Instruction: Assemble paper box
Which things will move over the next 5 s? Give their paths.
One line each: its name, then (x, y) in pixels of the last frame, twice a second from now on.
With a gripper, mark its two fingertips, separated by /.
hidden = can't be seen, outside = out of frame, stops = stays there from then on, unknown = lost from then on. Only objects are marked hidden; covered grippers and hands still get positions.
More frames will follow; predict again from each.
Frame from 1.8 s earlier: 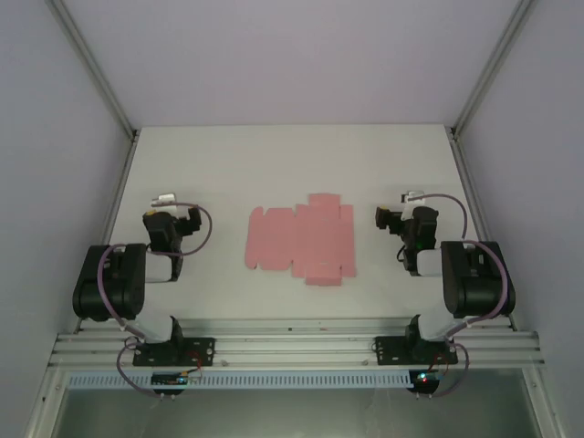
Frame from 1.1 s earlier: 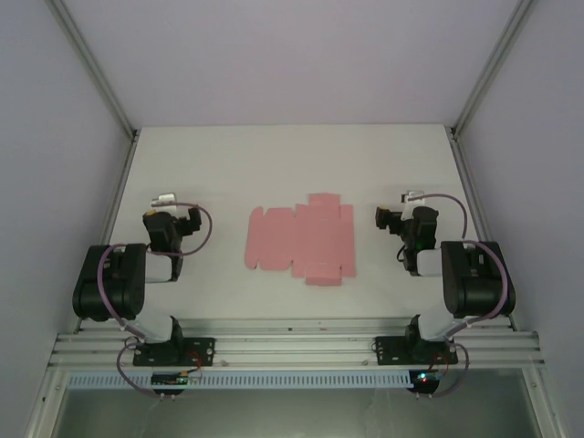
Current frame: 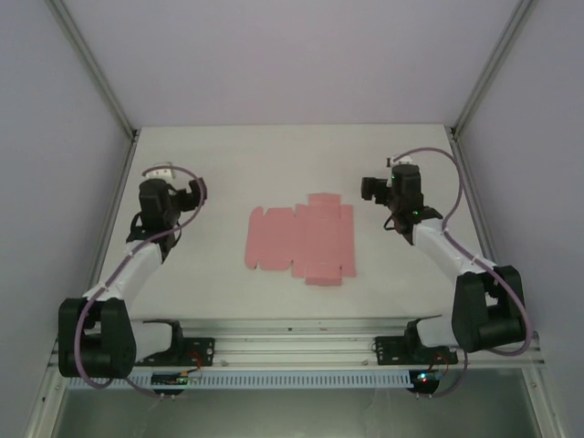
pink paper box: (303, 239) (303, 239) (301, 238) (301, 232) (300, 227) (299, 226) (300, 210) (304, 199) (313, 194) (311, 201) (302, 218)
robot's left gripper: (163, 184)/(195, 176) (223, 214)/(248, 206) (245, 228)/(268, 221) (244, 233)/(268, 227) (268, 225)/(281, 220) (270, 220)/(278, 216) (272, 207)/(272, 207) (277, 188)/(278, 188) (272, 187)/(272, 187) (257, 185)/(268, 190) (222, 215)/(251, 211)
robot's right gripper: (371, 178)/(403, 180) (332, 219)/(347, 219) (338, 232)/(348, 234) (337, 230)/(346, 232) (336, 228)/(344, 230) (336, 227)/(343, 229) (345, 221)/(357, 224) (356, 211)/(377, 212) (356, 211)/(363, 207) (357, 213)/(357, 213) (340, 228)/(340, 227)

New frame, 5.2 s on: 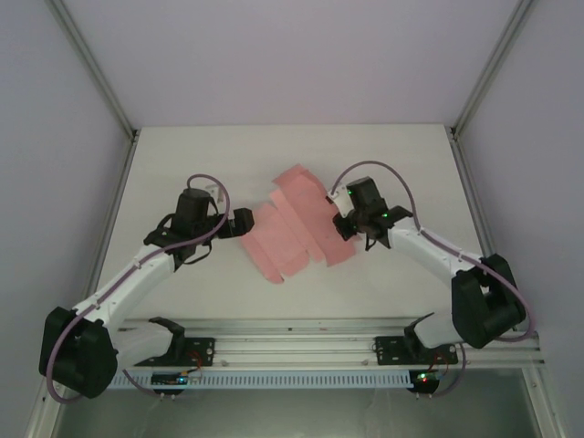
pink paper box: (299, 225) (300, 232) (300, 238) (302, 238) (301, 235) (297, 232) (296, 231) (297, 231) (298, 230) (298, 230) (300, 238)
robot's left gripper: (221, 216)/(249, 212) (221, 215)/(249, 210) (234, 203)/(262, 198) (249, 207)/(276, 206) (247, 210)/(273, 208) (229, 222)/(252, 215) (249, 213)/(267, 208) (263, 206)/(287, 208) (242, 202)/(268, 205) (214, 190)/(241, 185) (257, 192)/(279, 196)
robot's right gripper: (337, 216)/(339, 215) (324, 205)/(325, 204) (316, 203)/(316, 202) (316, 203)/(316, 202) (324, 204)/(324, 203) (331, 203)/(332, 202) (330, 204)/(331, 203) (333, 206)/(334, 205) (337, 203)/(337, 203) (334, 203)/(335, 202) (329, 205)/(329, 204)

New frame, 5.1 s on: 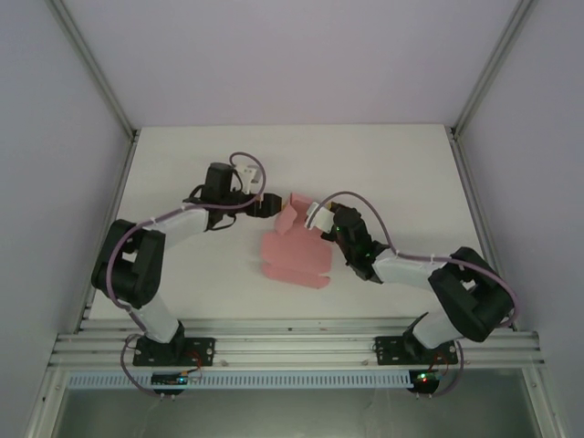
robot's left gripper: (262, 194)/(283, 199) (264, 200)/(287, 205) (241, 205)/(265, 211) (265, 213)/(278, 222) (273, 208)/(285, 218) (268, 220)/(280, 229) (269, 223)/(280, 232) (277, 217)/(284, 221) (278, 214)/(278, 214) (274, 212)/(279, 214) (279, 212)/(279, 212)
robot's right gripper: (328, 204)/(329, 204) (330, 205)/(330, 205) (327, 205)/(328, 204) (325, 206)/(325, 205) (321, 206)/(321, 205) (315, 208)/(315, 207) stops

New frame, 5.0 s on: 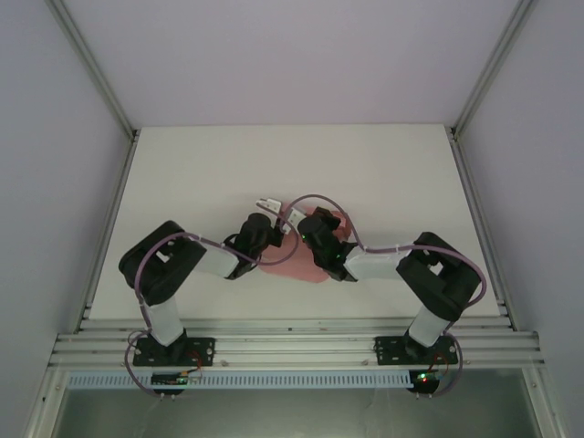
pink paper box: (301, 240) (299, 241) (299, 242) (299, 243) (297, 236) (292, 225) stops
robot's left gripper: (279, 212)/(279, 212) (278, 211)/(278, 211) (284, 212)/(286, 213) (283, 214)/(286, 215) (276, 206)/(277, 206) (269, 199)/(270, 200) (274, 201)/(275, 201) (264, 195)/(264, 195) stops
robot's right gripper: (317, 210)/(318, 209) (308, 232)/(326, 208) (312, 197)/(339, 182) (303, 209)/(325, 195) (315, 194)/(345, 181) (329, 199)/(361, 188) (318, 201)/(346, 192) (344, 223)/(376, 221) (338, 213)/(369, 209) (316, 204)/(346, 194) (322, 209)/(353, 198)

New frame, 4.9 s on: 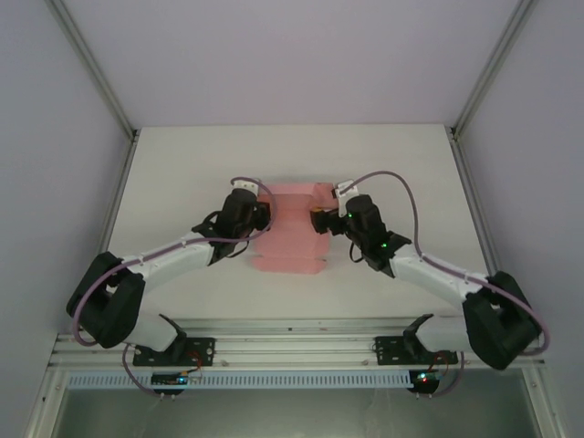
pink paper box: (293, 225) (288, 222) (291, 224) (290, 226) (288, 228) (287, 229) (288, 227) (297, 218) (302, 217) (287, 228) (272, 238)
robot's right gripper: (316, 207)/(346, 197) (364, 202)/(395, 202) (336, 197)/(361, 193) (313, 206)/(341, 198) (338, 204)/(367, 198) (319, 212)/(339, 199) (308, 204)/(325, 193) (318, 185)/(321, 185) (326, 184)/(328, 183) (301, 206)/(329, 193) (341, 202)/(371, 201)

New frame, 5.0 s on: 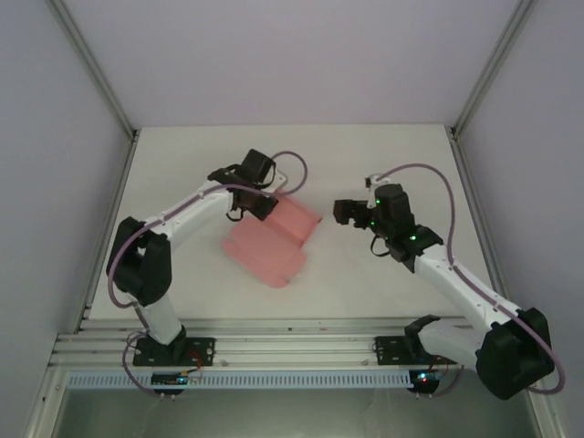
pink paper box: (272, 238) (266, 238) (280, 234) (280, 234) (280, 234) (280, 234) (283, 227) (286, 218) (288, 211) stops
robot's left gripper: (268, 201)/(269, 201) (280, 207)/(280, 208) (290, 210)/(290, 218) (296, 182)/(301, 213) (217, 174)/(250, 172) (199, 200)/(231, 189) (196, 196)/(227, 185) (218, 194)/(248, 190) (245, 177)/(268, 183) (255, 185)/(265, 190) (261, 188)/(261, 188)
robot's right gripper: (339, 201)/(370, 201) (362, 225)/(393, 231) (365, 228)/(395, 235) (363, 227)/(393, 231) (315, 215)/(341, 202) (289, 220)/(301, 206) (307, 218)/(309, 217) (308, 233)/(319, 233) (307, 196)/(337, 190) (309, 187)/(324, 175) (315, 189)/(316, 188)

